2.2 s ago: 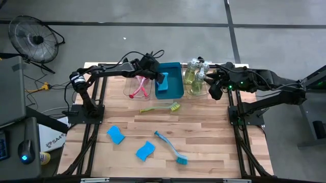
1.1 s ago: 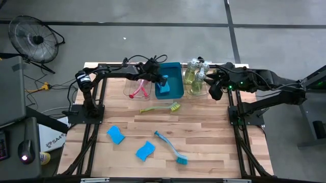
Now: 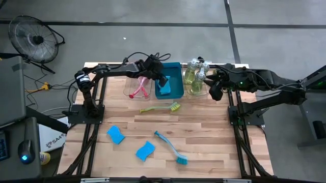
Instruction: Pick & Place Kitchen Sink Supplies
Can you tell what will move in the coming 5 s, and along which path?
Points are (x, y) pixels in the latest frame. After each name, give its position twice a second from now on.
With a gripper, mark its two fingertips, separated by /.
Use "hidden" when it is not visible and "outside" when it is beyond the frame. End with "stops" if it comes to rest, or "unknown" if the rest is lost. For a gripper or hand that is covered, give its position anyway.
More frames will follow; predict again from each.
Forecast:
robot's left gripper: (163, 75)/(167, 79) (161, 70)/(165, 76) (166, 71)/(166, 79) (156, 77)/(154, 86) (142, 88)/(140, 97) (133, 93)/(132, 102) (131, 94)/(130, 103) (131, 94)/(130, 103) (131, 94)/(130, 103) (134, 98)/(132, 107) (144, 106)/(140, 113)
robot's right gripper: (203, 82)/(205, 78) (203, 82)/(205, 78) (199, 85)/(201, 82) (176, 97)/(178, 93) (166, 116)/(166, 111) (165, 115)/(165, 108) (166, 114)/(166, 107) (168, 114)/(168, 110) (168, 119)/(168, 117) (165, 117)/(165, 115) (169, 106)/(168, 104)

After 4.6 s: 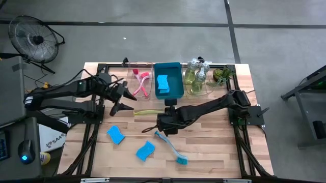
green dish brush: (156, 112) (157, 111) (158, 109) (155, 109) (153, 109) (154, 108) (154, 108) (156, 106) (154, 91) (146, 71) (142, 65)
robot's left gripper: (137, 100)/(134, 109) (146, 107)/(141, 114) (151, 111)/(146, 116) (157, 110)/(152, 114) (156, 110)/(154, 112) (156, 110)/(155, 111) (156, 110)/(155, 111) (156, 109)/(156, 110) (156, 94)/(156, 95) (148, 73)/(148, 74) (142, 60)/(142, 60)
robot's right gripper: (166, 114)/(165, 112) (168, 105)/(167, 103) (166, 103)/(164, 102) (159, 104)/(158, 103) (159, 104)/(158, 103) (159, 105)/(156, 102) (160, 104)/(157, 99) (164, 105)/(163, 101) (168, 106)/(173, 100) (162, 102)/(168, 96) (157, 93)/(164, 87)

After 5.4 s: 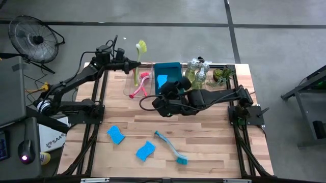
green dish brush: (139, 62) (138, 73) (133, 72) (129, 76) (133, 75) (132, 75) (134, 77) (137, 81) (139, 83) stops
robot's left gripper: (140, 63)/(140, 63) (139, 74)/(139, 74) (135, 74)/(135, 74) (128, 78)/(129, 78) (135, 74)/(136, 74) (133, 76)/(133, 76) (135, 78)/(137, 78) (136, 77)/(138, 77) (136, 75)/(140, 77) (137, 67)/(139, 71) (139, 73)/(140, 79)
robot's right gripper: (161, 88)/(167, 82) (179, 90)/(186, 85) (182, 91)/(189, 85) (179, 91)/(185, 85) (181, 89)/(187, 83) (183, 90)/(188, 84) (183, 90)/(188, 84) (184, 90)/(188, 84) (184, 91)/(188, 84) (184, 94)/(188, 87) (185, 101)/(191, 95)

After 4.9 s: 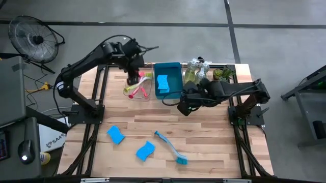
blue dish brush: (172, 148) (172, 148) (172, 148) (172, 148) (172, 148) (172, 148) (172, 148) (172, 148) (172, 146) (174, 141) (174, 133)
robot's left gripper: (138, 71)/(139, 76) (142, 80)/(141, 87) (138, 89)/(136, 96) (131, 100)/(130, 106) (130, 102)/(129, 108) (130, 103)/(128, 109) (130, 103)/(128, 109) (130, 103)/(128, 109) (130, 103)/(128, 109) (130, 103)/(128, 109) (132, 103)/(131, 109)
robot's right gripper: (185, 98)/(191, 92) (181, 110)/(187, 105) (177, 129)/(182, 124) (173, 144)/(178, 139) (173, 156)/(178, 150) (171, 153)/(177, 148) (172, 156)/(177, 152) (173, 156)/(177, 152) (176, 153)/(177, 152) (178, 148)/(179, 147) (180, 136)/(181, 135)

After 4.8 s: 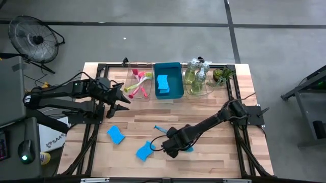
blue dish brush: (174, 138) (173, 126) (174, 114) (174, 106) (170, 100) (165, 96) (158, 98) (157, 96) stops
robot's left gripper: (130, 103)/(129, 109) (134, 100)/(133, 106) (143, 100)/(142, 106) (153, 98)/(152, 103) (156, 96)/(155, 100) (156, 95)/(155, 102) (158, 97)/(155, 103) (161, 98)/(159, 104) (161, 100)/(160, 102) stops
robot's right gripper: (179, 142)/(180, 140) (180, 128)/(181, 127) (180, 114)/(179, 112) (180, 99)/(179, 97) (178, 91)/(177, 90) (167, 92)/(165, 91) (159, 95)/(157, 94) (159, 90)/(158, 90) (159, 91)/(158, 90) (159, 92)/(156, 90) (161, 92)/(159, 88)

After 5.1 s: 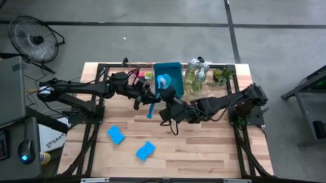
blue dish brush: (158, 95) (158, 90) (155, 81) (150, 72) (146, 71) (140, 75) (136, 78) (136, 71) (137, 73) (136, 74) (134, 75)
robot's left gripper: (160, 101)/(160, 101) (161, 97)/(161, 98) (158, 87)/(158, 88) (153, 77)/(152, 77) (148, 75)/(148, 76) (141, 77)/(141, 77) (140, 81)/(140, 80) (140, 72)/(140, 71) (140, 73)/(141, 72) (137, 75)/(137, 74) (137, 77)/(138, 76)
robot's right gripper: (161, 92)/(159, 88) (168, 93)/(167, 89) (172, 94)/(176, 88) (171, 99)/(176, 93) (175, 103)/(179, 97) (175, 104)/(180, 98) (176, 102)/(180, 97) (175, 104)/(180, 98) (176, 107)/(180, 102) stops

